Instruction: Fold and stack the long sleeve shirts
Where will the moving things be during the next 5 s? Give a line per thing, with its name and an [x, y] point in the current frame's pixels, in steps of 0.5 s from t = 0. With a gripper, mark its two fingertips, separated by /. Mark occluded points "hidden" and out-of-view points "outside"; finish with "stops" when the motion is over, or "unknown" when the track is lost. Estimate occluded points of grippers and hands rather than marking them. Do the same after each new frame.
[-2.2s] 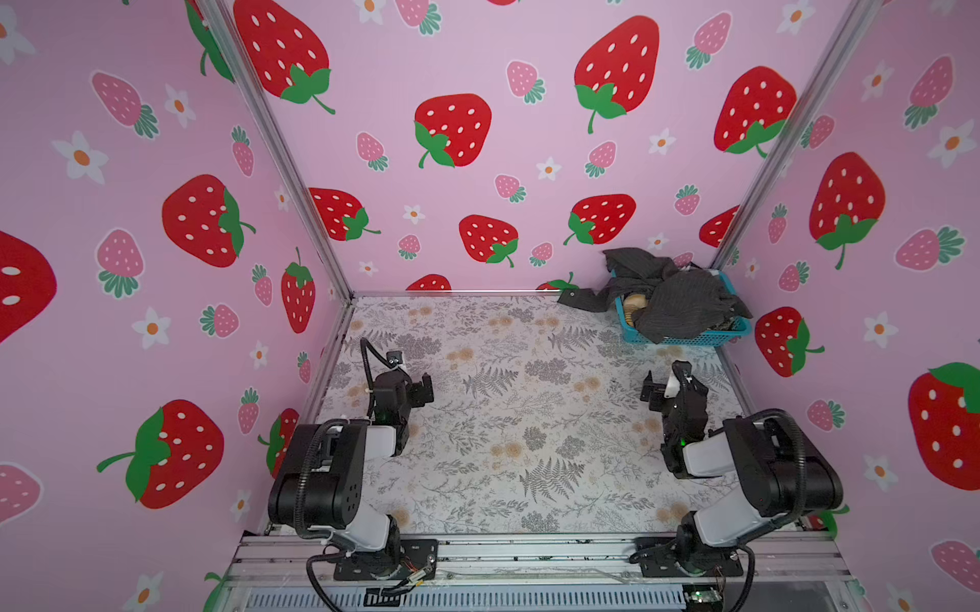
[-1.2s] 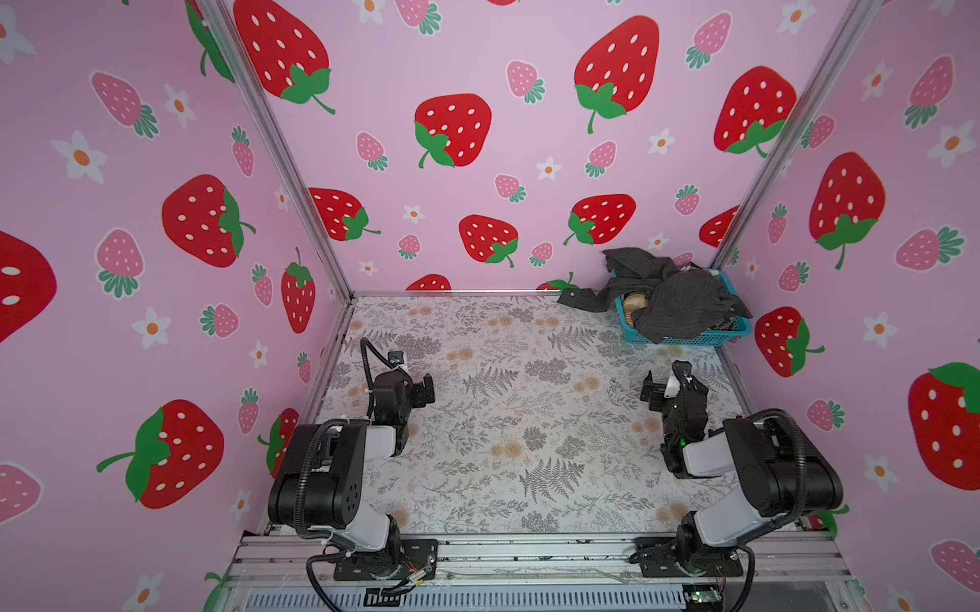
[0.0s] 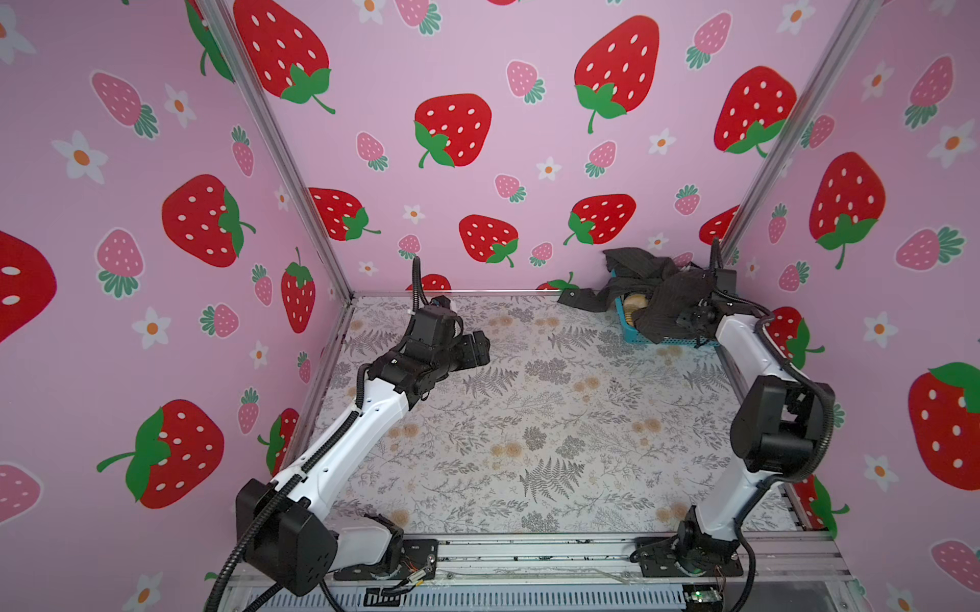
dark grey long sleeve shirt: [660, 294] [618, 297] [565, 353] [529, 403] [525, 405] [524, 405] [524, 402] [505, 380] [492, 370] [496, 381] [498, 387]
robot's left gripper: [454, 349]/[487, 342] [447, 349]/[477, 342] [418, 354]/[450, 343] [439, 374]/[468, 364] [425, 412]/[454, 394] [459, 456]/[483, 434] [488, 439]/[491, 436] [448, 353]/[454, 347] [435, 414]/[458, 388] [459, 420]/[476, 389] [453, 395]/[464, 362]
robot's right gripper: [687, 315]/[704, 324] [631, 275]/[631, 275] [578, 280]/[578, 280] [608, 343]/[633, 351] [564, 422]/[594, 421] [586, 414]/[587, 413] [593, 383]/[593, 383] [565, 323]/[565, 323] [546, 319]/[546, 319] [557, 330]/[557, 330] [561, 329]/[561, 329]

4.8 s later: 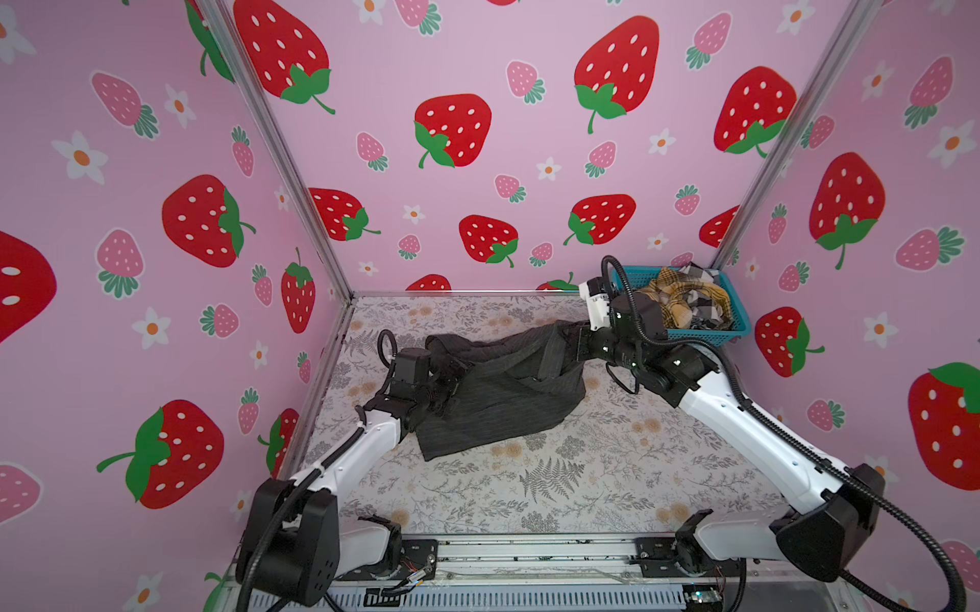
dark grey long sleeve shirt: [498, 387] [493, 380] [462, 324] [442, 288] [468, 328] [495, 368] [505, 384] [502, 386] [490, 396] stops
robot's left gripper: [458, 397]/[471, 365] [463, 403]/[471, 377] [388, 262]/[388, 262] [343, 286]/[343, 286] [486, 454]/[496, 447] [406, 397]/[425, 378] [397, 417]/[414, 400] [413, 397]/[413, 396] [382, 441]/[393, 423] [372, 380]/[384, 360] [415, 366]/[416, 366]
robot's right gripper: [560, 328]/[561, 328] [563, 328]/[563, 328] [548, 242]/[548, 242] [552, 246]/[553, 245] [618, 389]/[619, 389] [635, 398]/[653, 405] [627, 407]/[659, 416] [630, 421]/[640, 424] [621, 401]/[621, 401] stops

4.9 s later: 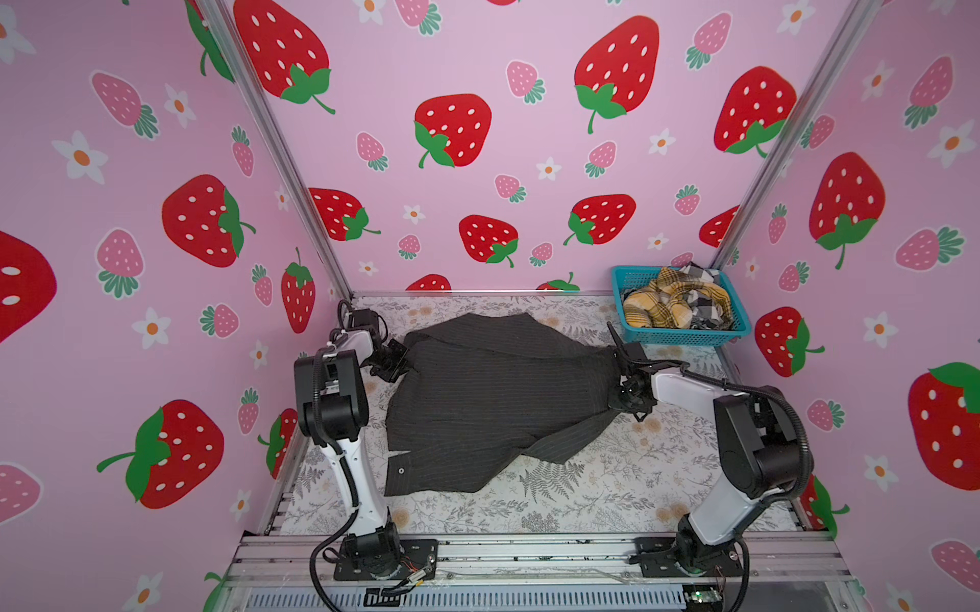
dark grey long sleeve shirt: [488, 398] [502, 401] [500, 401] [498, 400] [495, 398] [493, 395] [494, 387] [495, 380] [498, 364] [485, 316] [480, 334]
robot's left gripper: [412, 368]/[412, 367] [505, 360]/[505, 360] [435, 358]/[435, 358] [363, 373]/[390, 359] [392, 452]/[418, 427] [412, 431]/[412, 431] [379, 337]/[379, 336] [392, 406]/[392, 406] [396, 403]/[396, 402] [306, 225]/[306, 225] [381, 416]/[381, 416]
robot's right gripper: [620, 405]/[620, 405] [620, 405]/[620, 405] [618, 405]/[618, 405] [609, 405]/[624, 409] [612, 403]/[640, 410] [617, 416]/[622, 418] [621, 323]/[621, 323] [625, 376]/[625, 376] [619, 370]/[620, 370] [650, 191]/[650, 191] [622, 361]/[622, 361]

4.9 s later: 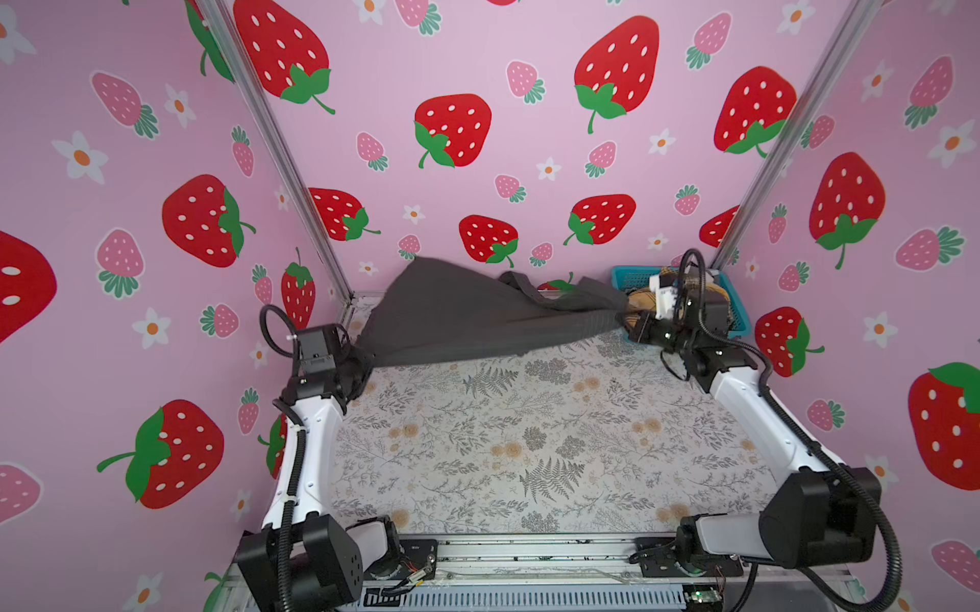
dark grey long sleeve shirt: [472, 315] [504, 387] [510, 376] [505, 363] [505, 363] [495, 361] [494, 335] [487, 314] [475, 341] [486, 377] [484, 376]
robot's left gripper: [365, 363]/[365, 362] [393, 459]/[393, 459] [389, 416]/[389, 416] [398, 364]/[398, 364] [402, 362]/[402, 362] [404, 365]/[404, 365] [400, 360]/[400, 360] [370, 305]/[370, 305] [378, 340]/[378, 340] [397, 427]/[397, 427] [386, 405]/[386, 405]
robot's right gripper: [619, 314]/[619, 314] [623, 395]/[623, 395] [610, 373]/[610, 373] [582, 326]/[606, 329] [523, 411]/[544, 406] [537, 389]/[537, 389] [568, 312]/[568, 312] [573, 247]/[573, 247] [586, 366]/[586, 366] [588, 447]/[589, 447] [578, 409]/[611, 409]

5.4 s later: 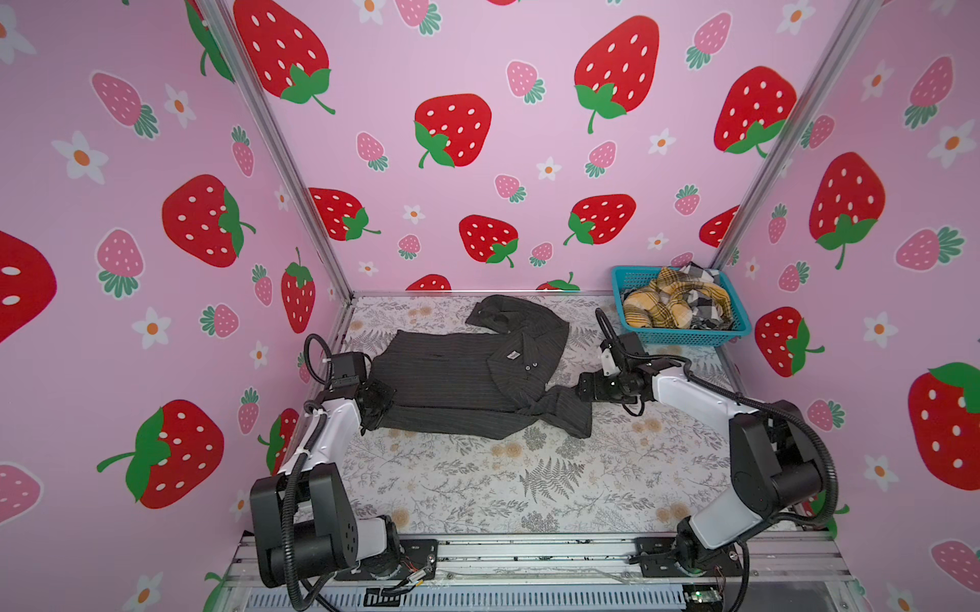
dark grey long sleeve shirt: [482, 375] [482, 375] [482, 375] [482, 375] [475, 347] [465, 287] [482, 317] [499, 376] [495, 377] [488, 373] [486, 371]
robot's left gripper: [387, 403]/[387, 403] [390, 404]/[390, 404] [391, 406]/[391, 406] [393, 406]/[393, 406] [393, 385]/[393, 385] [333, 217]/[333, 217] [394, 417]/[394, 417] [400, 444]/[401, 444] [398, 460]/[398, 460] [397, 462]/[403, 450] [395, 443]/[395, 443]
robot's right gripper: [576, 390]/[608, 394] [565, 410]/[593, 411] [577, 381]/[606, 386] [560, 402]/[584, 406] [567, 346]/[567, 346] [631, 209]/[631, 209] [626, 379]/[627, 380] [632, 419]/[633, 419] [630, 402]/[631, 402] [619, 382]/[620, 383] [612, 365]/[613, 366]

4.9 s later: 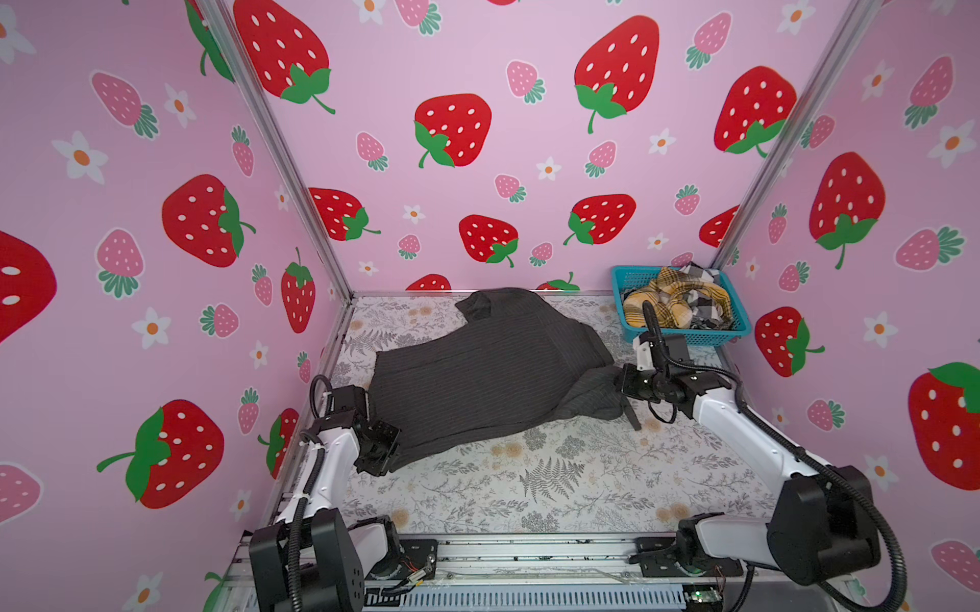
robot's left gripper: [399, 453]/[399, 453] [384, 443]/[395, 423] [408, 426]/[409, 424] [418, 431]/[418, 431] [416, 421]/[416, 421] [416, 420]/[416, 420] [408, 418]/[410, 416] [396, 410]/[407, 399] [414, 375]/[430, 361] [425, 403]/[437, 385] [437, 421]/[448, 403]
robot's right gripper: [616, 380]/[616, 381] [582, 350]/[605, 358] [566, 363]/[586, 364] [581, 378]/[608, 380] [602, 407]/[620, 431] [609, 394]/[615, 414] [622, 387]/[622, 387] [630, 337]/[630, 337] [534, 308]/[534, 308] [457, 394]/[477, 385] [530, 357]/[547, 358]

